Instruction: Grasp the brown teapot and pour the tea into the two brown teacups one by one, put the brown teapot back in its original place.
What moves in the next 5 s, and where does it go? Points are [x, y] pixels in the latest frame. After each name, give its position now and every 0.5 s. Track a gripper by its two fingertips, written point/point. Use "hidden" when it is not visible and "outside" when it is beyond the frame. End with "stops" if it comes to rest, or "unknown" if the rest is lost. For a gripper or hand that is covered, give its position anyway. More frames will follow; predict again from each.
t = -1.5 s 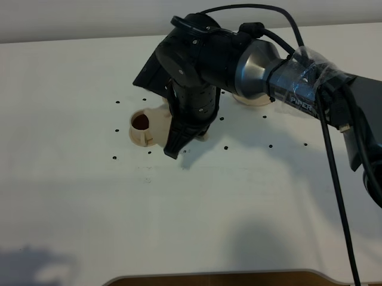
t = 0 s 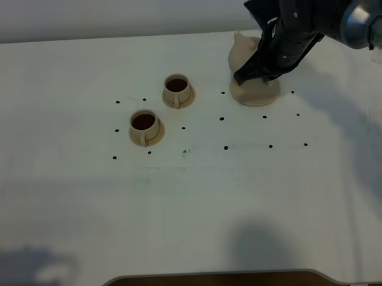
brown teapot: [249, 57] [253, 67] [256, 75] [256, 78] stops
black robot gripper: [265, 82]/[271, 79] [267, 89]/[273, 86] [268, 96]/[274, 93] [268, 101]/[276, 96] [270, 108]/[290, 99] [299, 119]/[321, 110] outside outside outside outside outside

